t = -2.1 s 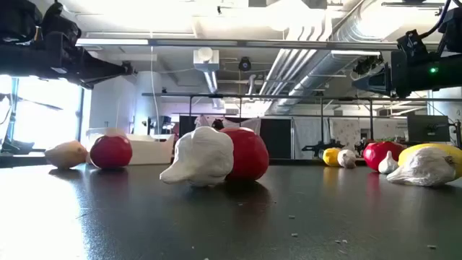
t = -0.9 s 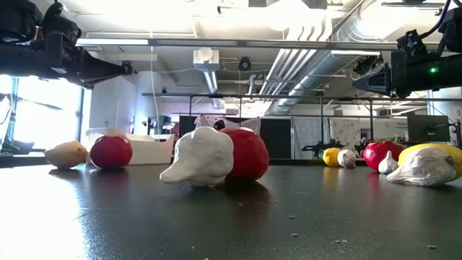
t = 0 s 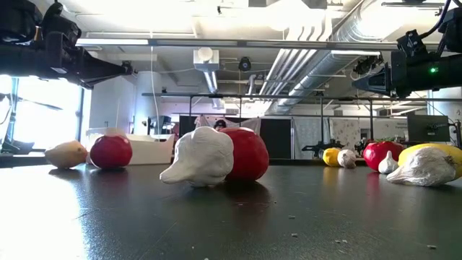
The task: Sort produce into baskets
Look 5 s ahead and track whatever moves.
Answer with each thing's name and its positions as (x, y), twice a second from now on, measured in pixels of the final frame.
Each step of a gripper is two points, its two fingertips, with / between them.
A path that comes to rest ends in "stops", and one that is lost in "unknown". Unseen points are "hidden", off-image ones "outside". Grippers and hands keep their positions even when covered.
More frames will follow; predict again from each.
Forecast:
left gripper: (126, 69)/(125, 72) (126, 69)/(124, 72) (126, 65)/(124, 70) (126, 49)/(123, 53) (141, 42)/(137, 45) (155, 33)/(152, 37) (164, 23)/(160, 27) (180, 30)/(177, 34) (196, 67)/(195, 71) (197, 95)/(195, 98) (212, 108)/(208, 110)

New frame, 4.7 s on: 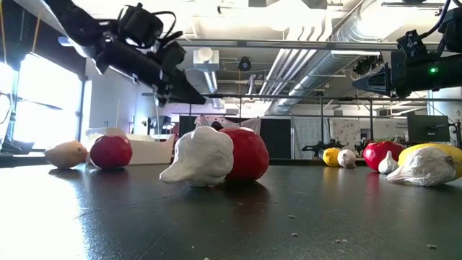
beige potato: hidden hidden hidden hidden hidden (170, 48) (71, 29) hidden hidden hidden hidden
left gripper: (206, 100)/(204, 103) (216, 113)/(212, 115) (221, 132)/(214, 131) (218, 151)/(210, 148) (216, 142)/(210, 140) (192, 77)/(184, 82) (70, 21)/(76, 29) outside outside outside outside

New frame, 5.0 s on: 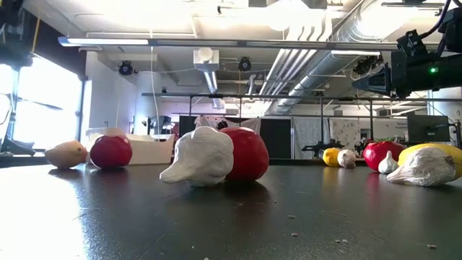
left gripper: outside outside (185, 64)/(173, 68) (215, 60)/(210, 64) (214, 68)/(212, 71) (213, 69)/(211, 73) (212, 71)/(210, 74) (211, 73)/(209, 77) (210, 76)/(209, 80) (210, 78)/(208, 81) (209, 80)/(208, 83)
right gripper: (352, 83)/(354, 86) (352, 83)/(354, 86) (352, 83)/(354, 86) (352, 81)/(354, 85) (351, 82)/(354, 87) (348, 88)/(354, 96) (345, 95)/(354, 105) (352, 108)/(365, 116) (365, 125)/(381, 128) (372, 138)/(388, 138) (375, 147)/(390, 146)

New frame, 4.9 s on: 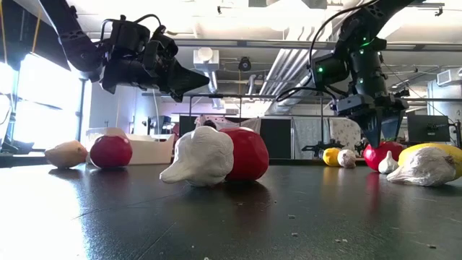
red tomato: (383, 157) (379, 156) (374, 156) (370, 156) (370, 156) (369, 156) (367, 154) (317, 134) (254, 96) (226, 70) (218, 61)
left gripper: (209, 79)/(208, 82) (209, 80)/(208, 83) (209, 81)/(208, 84) (209, 82)/(208, 85) (209, 83)/(208, 86) (209, 84)/(208, 87) (209, 84)/(208, 87) (207, 81)/(206, 84) (204, 76)/(202, 79) (200, 77)/(197, 79) (198, 69)/(195, 72)
right gripper: (376, 148)/(392, 147) (368, 144)/(382, 144) (361, 140)/(373, 141) (353, 136)/(363, 139) (360, 139)/(363, 139) (367, 154)/(368, 152) (363, 152)/(366, 150) (314, 129)/(321, 132) (251, 86)/(260, 98) (223, 58)/(232, 74) (216, 49)/(224, 66)

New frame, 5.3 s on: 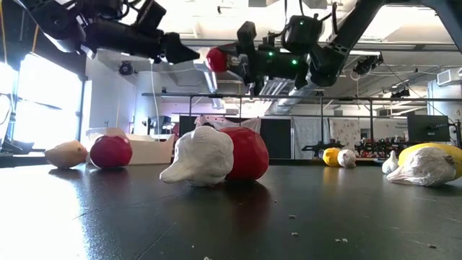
red tomato: (218, 60) (209, 43) (208, 40) (208, 44) (207, 47) (208, 49) (206, 56) (194, 74) (175, 98) (156, 122) (150, 131)
left gripper: (200, 56)/(196, 58) (199, 39)/(195, 43) (207, 38)/(202, 42) (211, 39)/(206, 44) (214, 41)/(209, 47) (214, 45)/(209, 51) (213, 53)/(208, 58) (200, 71)/(195, 75) (182, 95)/(174, 97) (163, 119)/(153, 120) (157, 128)/(145, 128)
right gripper: (217, 48)/(224, 67) (206, 30)/(216, 50) (206, 27)/(216, 48) (205, 30)/(215, 51) (204, 32)/(214, 53) (203, 34)/(214, 55) (203, 37)/(214, 59) (203, 42)/(214, 62) (202, 46)/(214, 65) (202, 50)/(214, 69) (202, 53)/(214, 71)

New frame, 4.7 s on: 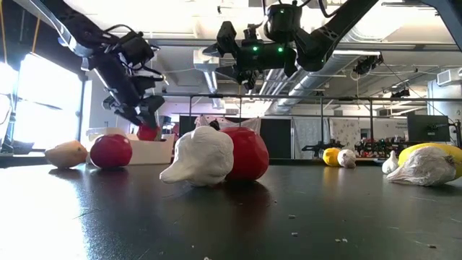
red tomato: (149, 132) (150, 131) (148, 135) (141, 146) hidden hidden hidden hidden hidden hidden hidden
left gripper: (156, 129)/(144, 129) (157, 127)/(146, 127) (161, 124)/(149, 124) (169, 119)/(153, 118) (186, 100)/(177, 104) (191, 94)/(185, 99) (192, 91)/(188, 96) (194, 89)/(192, 92) (189, 88)/(187, 91) stops
right gripper: (202, 52)/(214, 70) (202, 54)/(214, 71) (201, 57)/(214, 73) (199, 60)/(213, 75) (231, 95)/(236, 99) (259, 106)/(263, 107) (287, 112)/(291, 113) (315, 118)/(319, 118) (322, 134)/(324, 133) (329, 149)/(329, 148) (329, 157)/(328, 155)

